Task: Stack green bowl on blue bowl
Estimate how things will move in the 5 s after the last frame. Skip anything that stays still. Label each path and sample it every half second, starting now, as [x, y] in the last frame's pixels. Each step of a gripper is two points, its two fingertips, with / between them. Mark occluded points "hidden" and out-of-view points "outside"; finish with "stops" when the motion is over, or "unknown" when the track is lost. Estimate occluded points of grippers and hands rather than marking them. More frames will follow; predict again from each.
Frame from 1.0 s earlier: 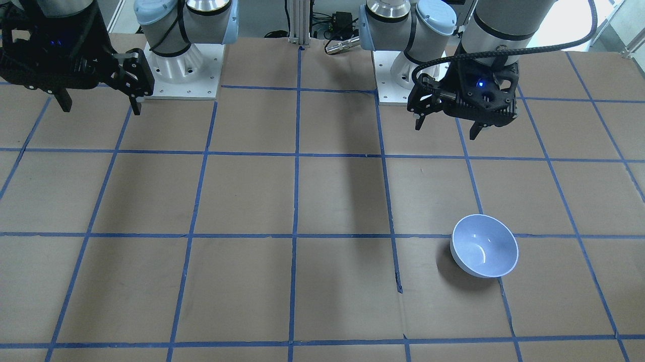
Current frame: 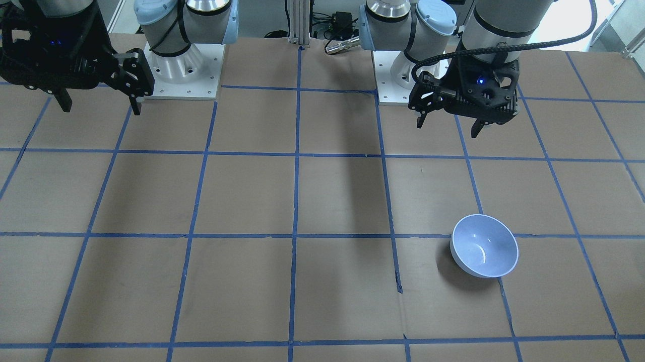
robot's left gripper: [470, 135]/[420, 126] [487, 142]/[440, 133] [553, 163]/[510, 148] [613, 186]/[571, 164] outside/[627, 187] outside outside outside outside outside outside

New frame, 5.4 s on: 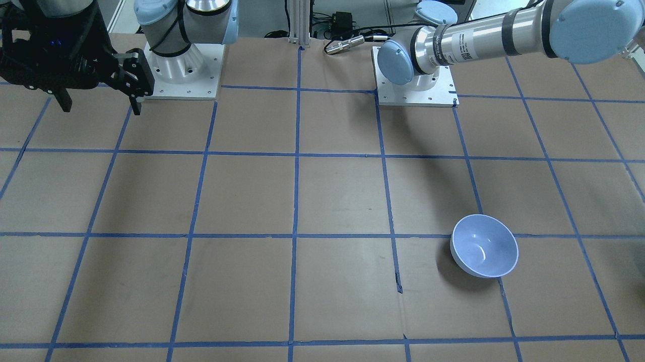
green bowl: hidden hidden hidden [595, 259] [532, 237] [506, 234] [494, 239] [488, 242] stops
robot's left gripper: outside outside outside [575, 225]/[574, 223] [510, 201]/[509, 199] [485, 203]/[485, 201] [484, 206]/[483, 204] [491, 215]/[480, 192] [479, 201]/[448, 170] [457, 172]/[411, 149] [456, 136]/[407, 126]

